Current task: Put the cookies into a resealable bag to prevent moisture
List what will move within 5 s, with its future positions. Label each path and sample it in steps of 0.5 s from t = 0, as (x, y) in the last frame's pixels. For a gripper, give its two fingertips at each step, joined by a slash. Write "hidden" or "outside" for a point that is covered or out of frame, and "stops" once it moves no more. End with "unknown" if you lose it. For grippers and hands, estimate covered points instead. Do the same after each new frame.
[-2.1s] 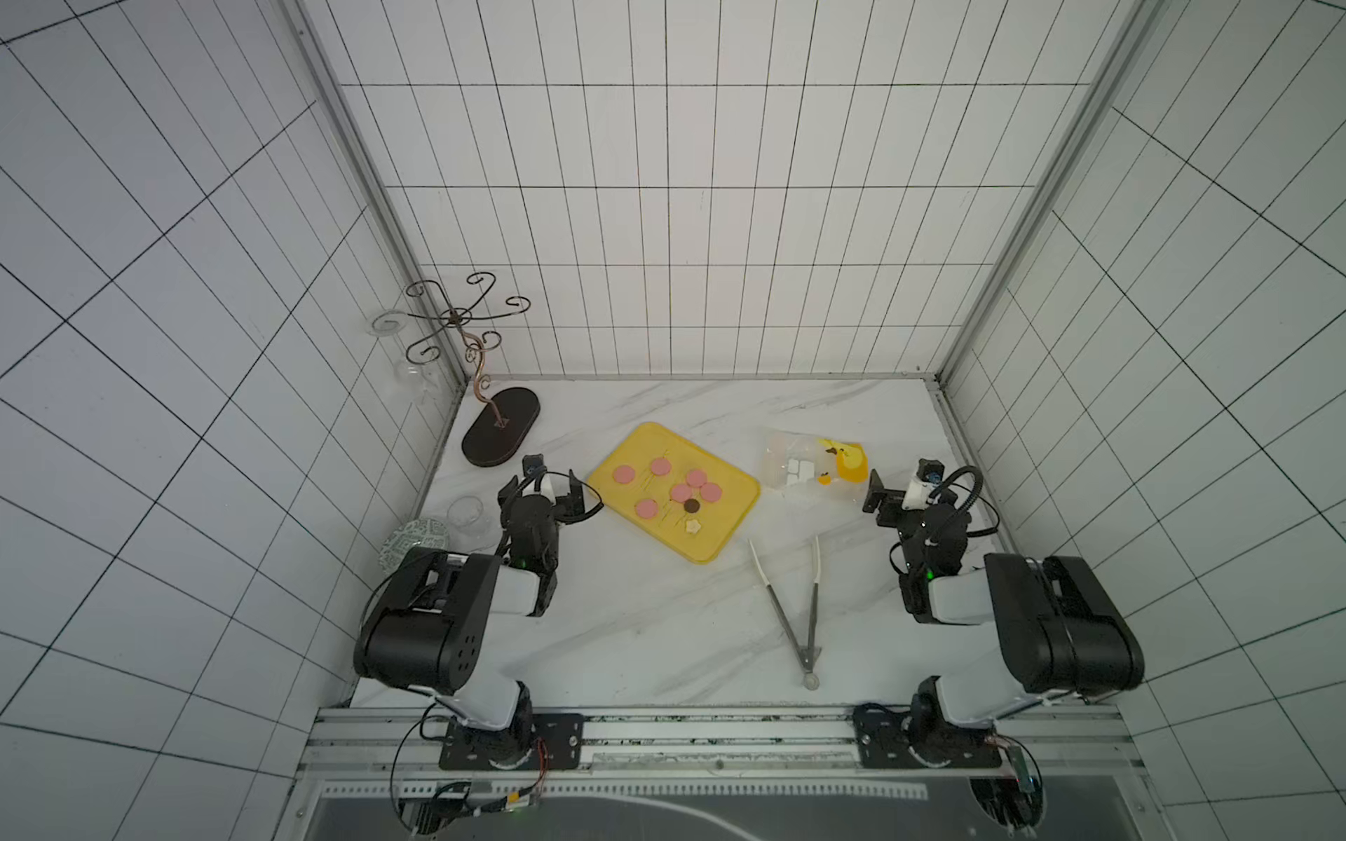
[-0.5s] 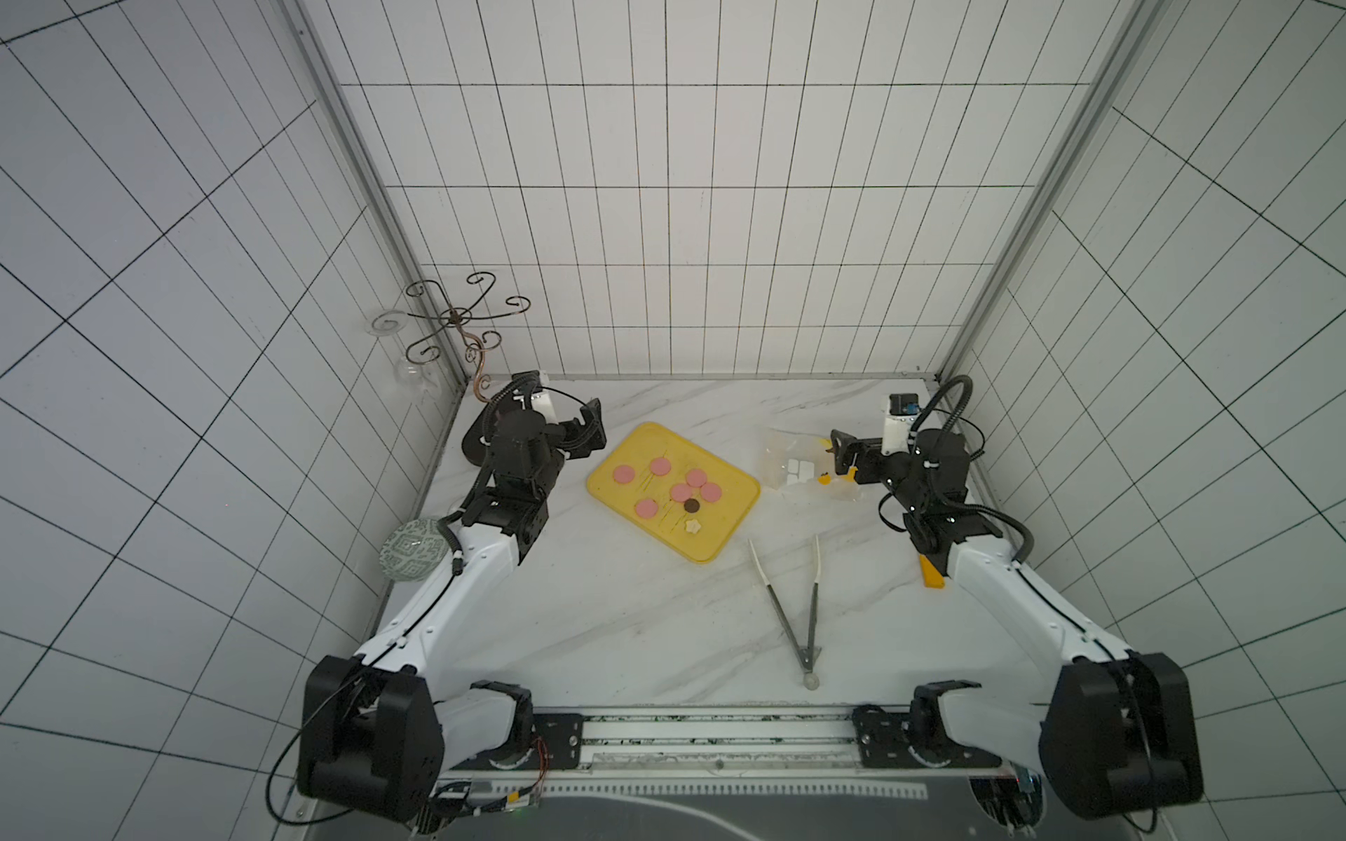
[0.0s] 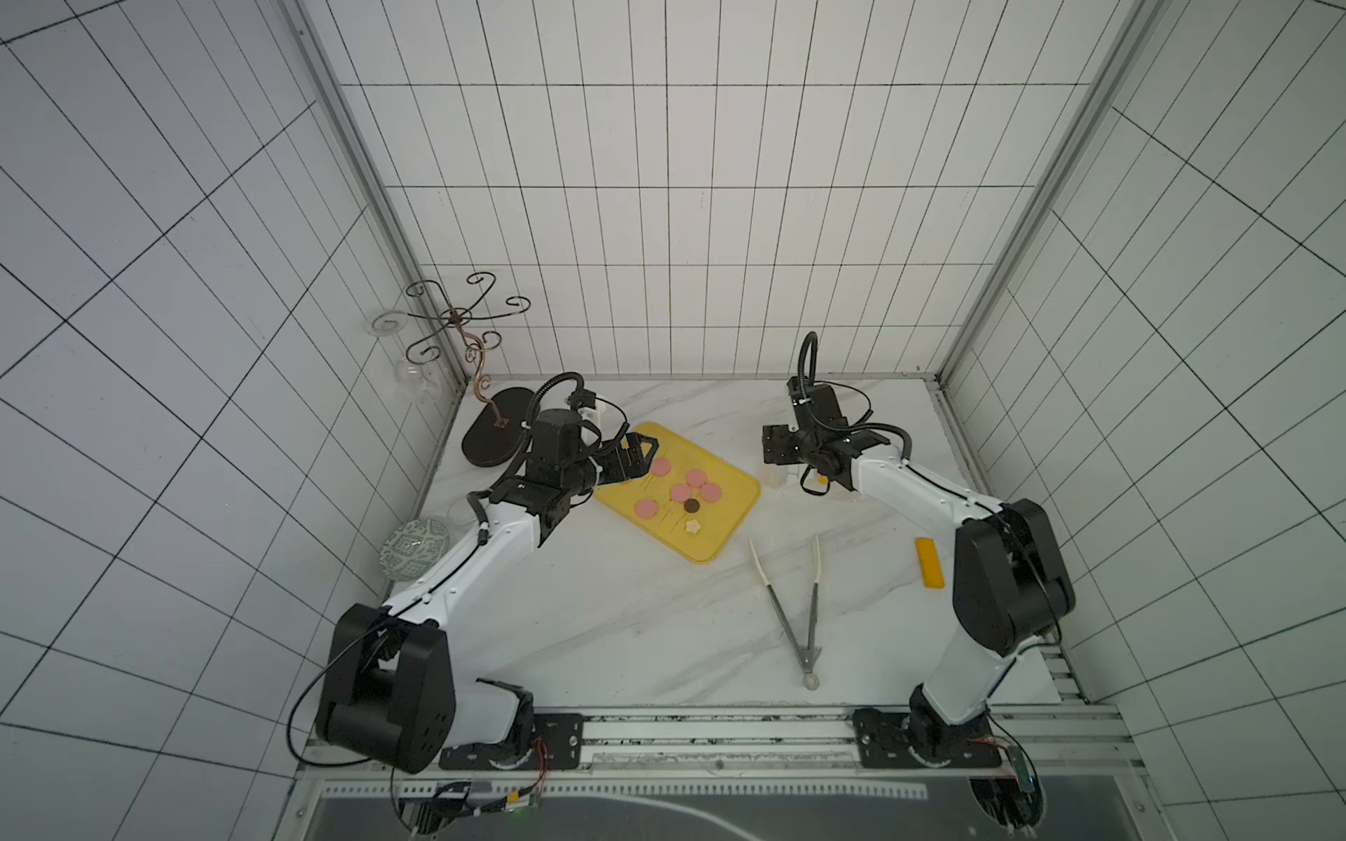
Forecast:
clear resealable bag with yellow duck print: (814, 460) (814, 460) (816, 460) (777, 407) (712, 430) (685, 447) (670, 464) (633, 498) (610, 526) (599, 551) (603, 557)
robot's left gripper: (614, 452)/(654, 443) (624, 457)/(662, 449) (625, 464)/(663, 455) (636, 427)/(676, 418) (659, 416)/(700, 415) (658, 435)/(667, 436) (647, 437)/(647, 437) (597, 482)/(597, 482) (578, 502)/(579, 502) (587, 516)/(587, 516) (602, 516)/(603, 516)
robot's right gripper: (768, 439)/(805, 437) (763, 444)/(796, 440) (789, 453)/(792, 452) (789, 384)/(790, 384) (717, 407)/(717, 407) (703, 416)/(704, 416) (699, 419)/(699, 419) (651, 475)/(677, 459) (710, 499)/(750, 472) (776, 572)/(828, 558) (770, 627)/(820, 608)

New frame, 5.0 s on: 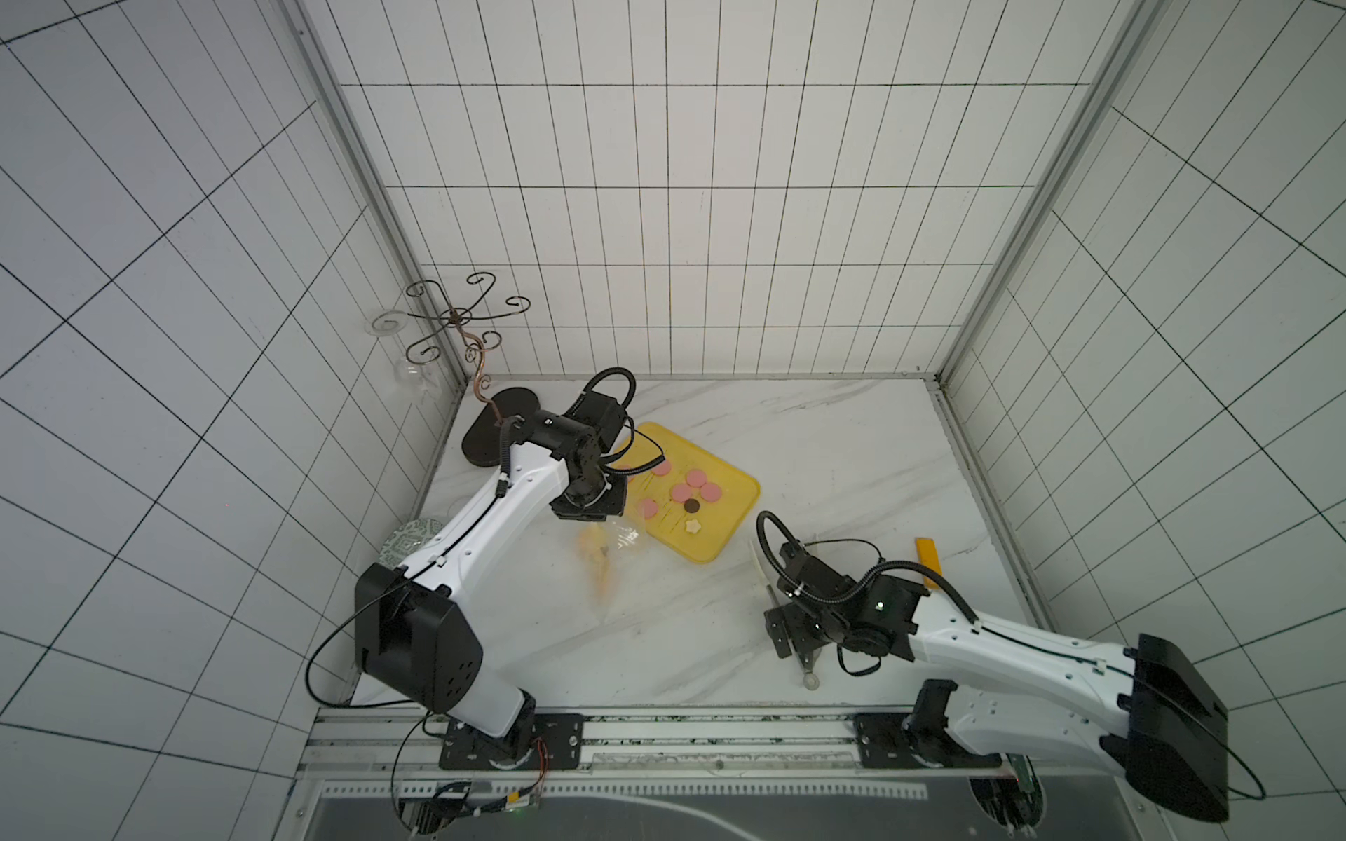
metal tongs with cream tips: (795, 610) (791, 608) (781, 585) (777, 571) (774, 560) (751, 532) (739, 516) (733, 512) (739, 514) (741, 507) (737, 498)
robot's right gripper: (770, 629)/(819, 610) (777, 625)/(816, 611) (763, 598)/(794, 588) (769, 573)/(794, 568) (762, 568)/(787, 554) (747, 542)/(769, 527) (738, 532)/(759, 517) (737, 527)/(754, 514) (746, 529)/(758, 519) (746, 520)/(757, 511) (746, 504)/(756, 496)

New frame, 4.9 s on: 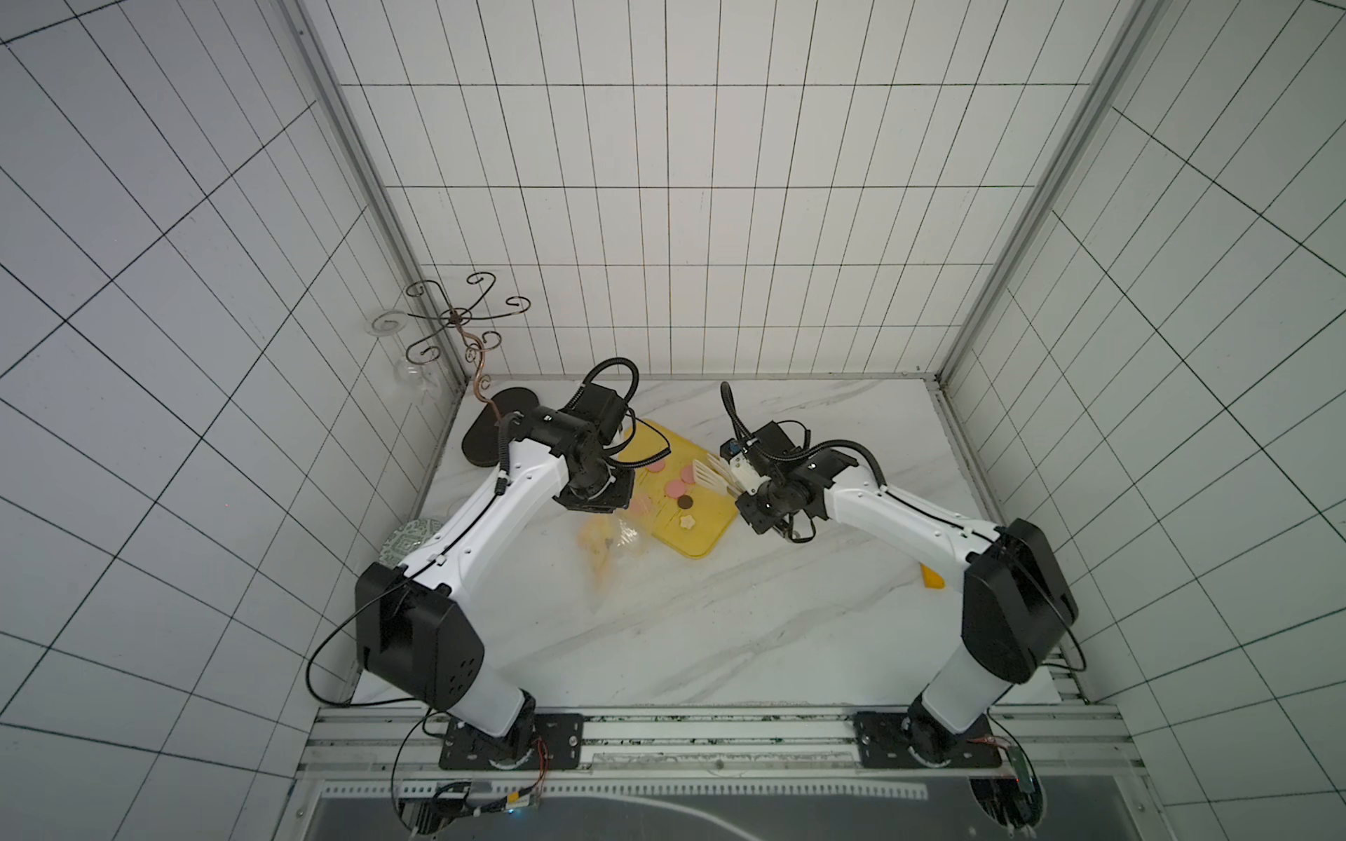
metal tongs with cream tips: (744, 498) (711, 499) (702, 511) (704, 510) (755, 501) (727, 531) (719, 525) (720, 522) (715, 505) (700, 514) (693, 517)
pink round cookie: (704, 473) (660, 466) (645, 490) (622, 531) (610, 555) (610, 555) (605, 559) stops
dark brown round cookie: (686, 500) (686, 500) hidden (686, 500) (686, 500) (686, 500) (686, 500) (687, 497) (674, 473) (657, 484) (614, 528)
robot's right gripper: (748, 510)/(758, 503) (710, 516)/(720, 506) (700, 531)/(709, 521) (696, 535)/(712, 517) (752, 520)/(770, 508) (735, 552)/(750, 539) (723, 544)/(738, 531) (726, 540)/(736, 532) (726, 513)/(737, 504) (704, 537)/(713, 528) (694, 544)/(711, 526)

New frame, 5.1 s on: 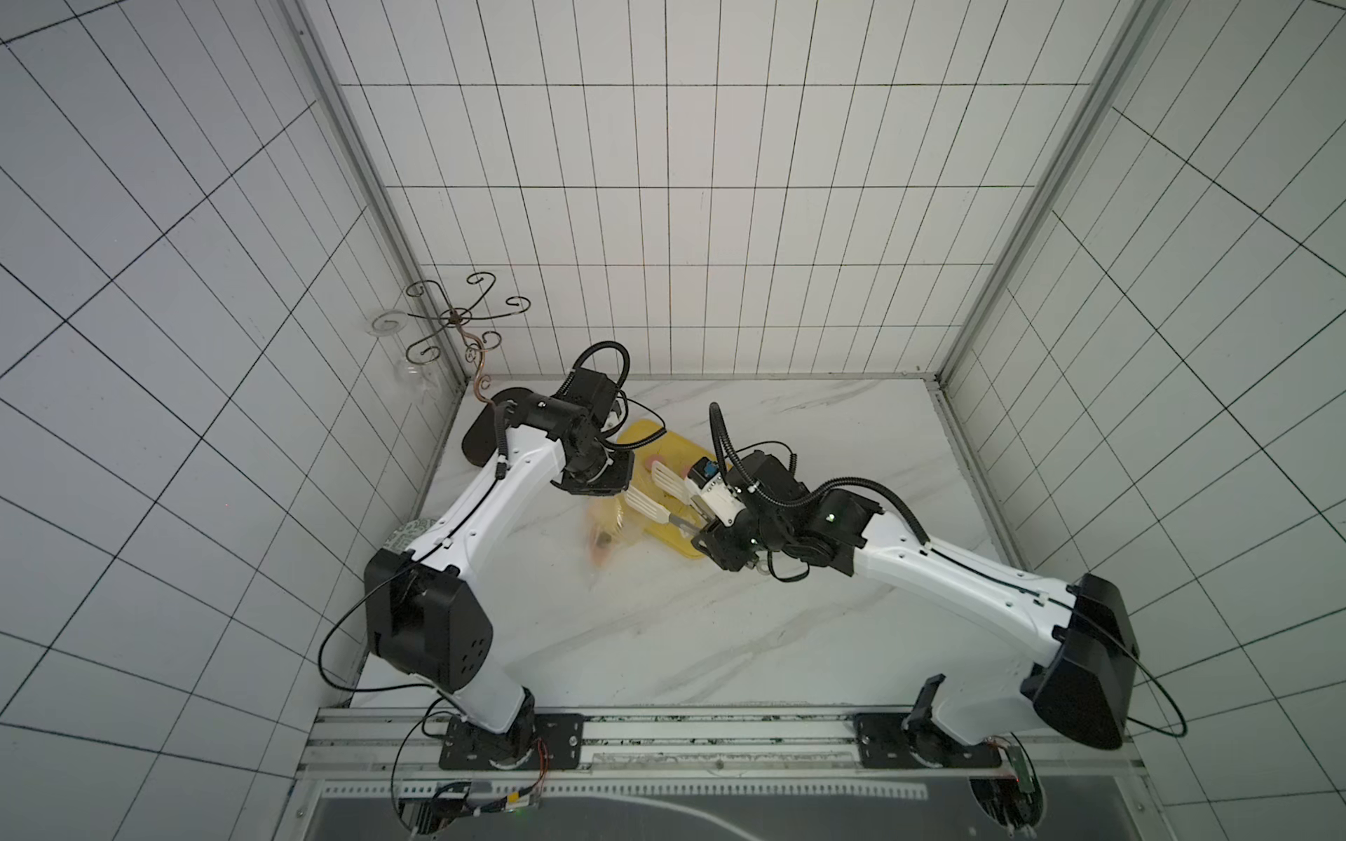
metal tongs with cream tips: (692, 517) (730, 496) (723, 515) (711, 515) (704, 515) (708, 509) (698, 510) (692, 516) stops
robot's right gripper: (694, 543)/(712, 524) (744, 497)/(765, 484) (728, 535)/(746, 521) (714, 534)/(731, 520) (707, 531)/(721, 518) (712, 528)/(723, 518) (694, 524)/(709, 509) (702, 542)/(718, 525) stops

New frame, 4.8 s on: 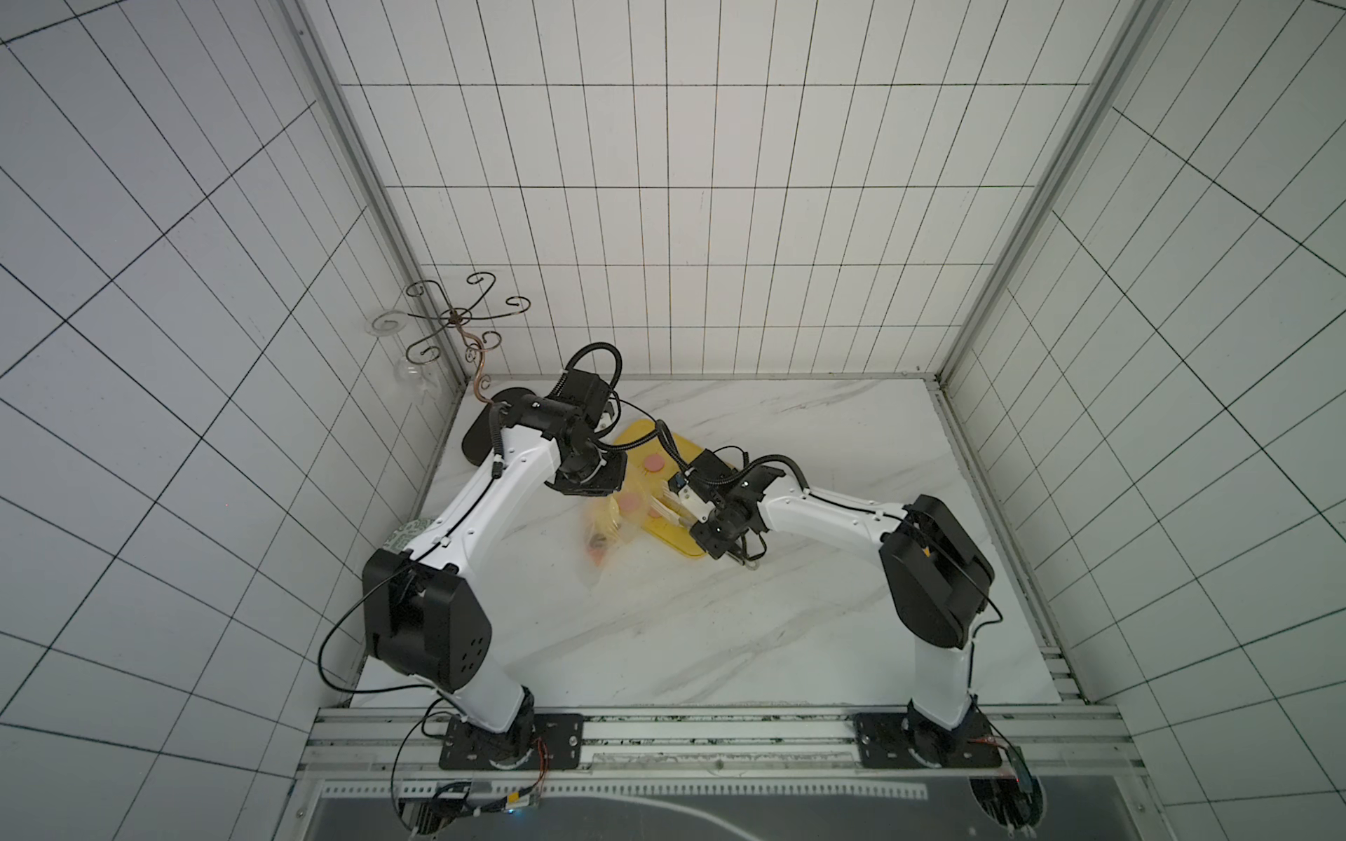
robot's right gripper: (705, 542)/(718, 528) (705, 530)/(721, 513) (712, 547)/(726, 530) (704, 536)/(717, 520) (709, 537)/(721, 524) (712, 535)/(722, 523) (692, 521)/(706, 503) (692, 537)/(706, 519) (689, 549)/(700, 532) stops

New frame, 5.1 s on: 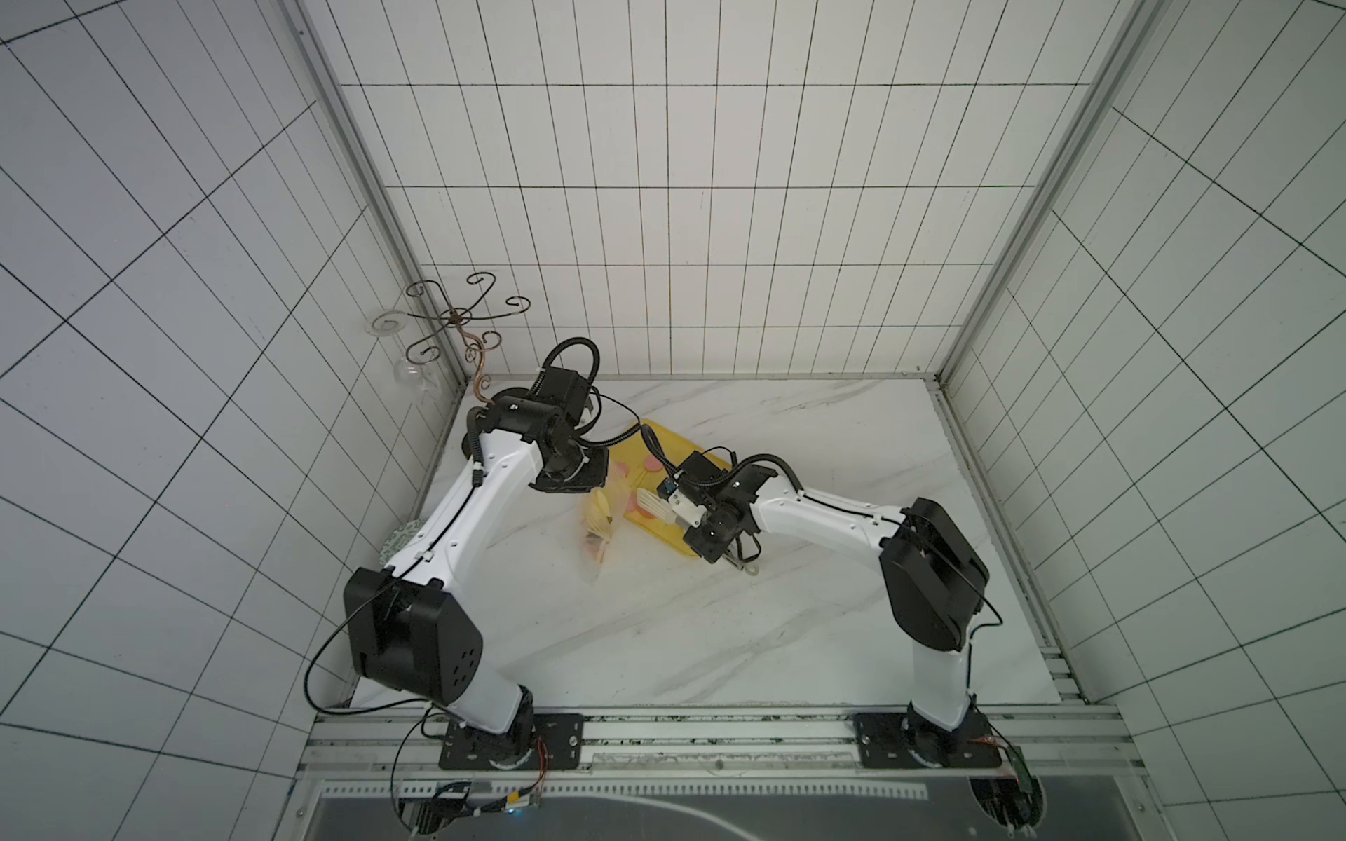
metal tongs with cream tips: (694, 530) (721, 486) (686, 494) (681, 503) (698, 475) (740, 519) (728, 540) (729, 542) (733, 538) (724, 524) (704, 511)
pink round cookie: (648, 500) (677, 444) (635, 448) (631, 475) (606, 532) stops
small cream flower-shaped cookie: hidden (686, 521) (686, 521) hidden (686, 521) (686, 521) (686, 521) (687, 520) (692, 515) (678, 508) (649, 510)
robot's right gripper: (703, 542)/(709, 534) (723, 499)/(730, 494) (688, 507)/(694, 501) (690, 524)/(697, 518) (701, 495)/(715, 484) (746, 540)/(763, 526) (731, 554)/(748, 537) (732, 559)/(744, 546) (737, 556)/(747, 546) (726, 507)/(737, 498) (698, 513)/(709, 502)

